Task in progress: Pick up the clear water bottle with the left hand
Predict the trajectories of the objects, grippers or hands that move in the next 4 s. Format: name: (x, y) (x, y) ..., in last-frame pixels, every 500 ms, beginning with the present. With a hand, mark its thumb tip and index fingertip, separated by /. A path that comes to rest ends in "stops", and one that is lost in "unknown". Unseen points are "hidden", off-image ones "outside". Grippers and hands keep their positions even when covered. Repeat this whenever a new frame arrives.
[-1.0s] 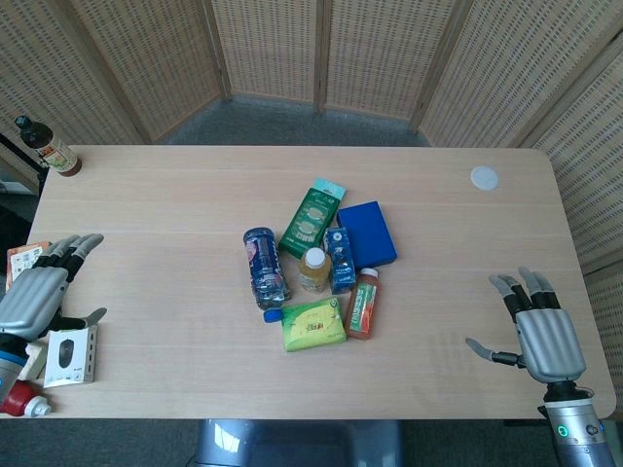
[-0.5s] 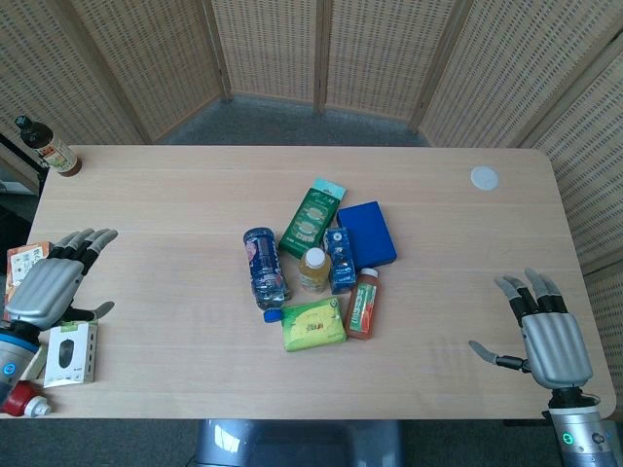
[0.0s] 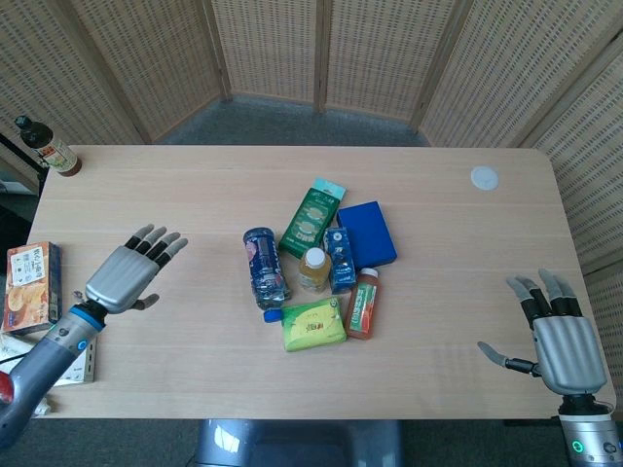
clear water bottle with blue cap: (265, 272) (265, 272) (265, 272) (265, 271) (252, 260) (193, 233) (130, 208) (147, 203) (161, 203)
left robot hand: (158, 297)/(187, 240) (215, 285)/(253, 242) (247, 281)/(288, 243) (253, 280)/(287, 249) (235, 271)/(260, 236) (180, 249)/(201, 200) (123, 234)/(136, 175) (145, 231)/(159, 177) (159, 231)/(173, 179)
right robot hand: (478, 343)/(506, 279) (505, 344)/(541, 281) (524, 342)/(564, 280) (527, 342)/(568, 281) (516, 340)/(555, 278) (495, 339)/(529, 277) (488, 341)/(519, 279) (508, 351)/(542, 289) (512, 350)/(547, 289)

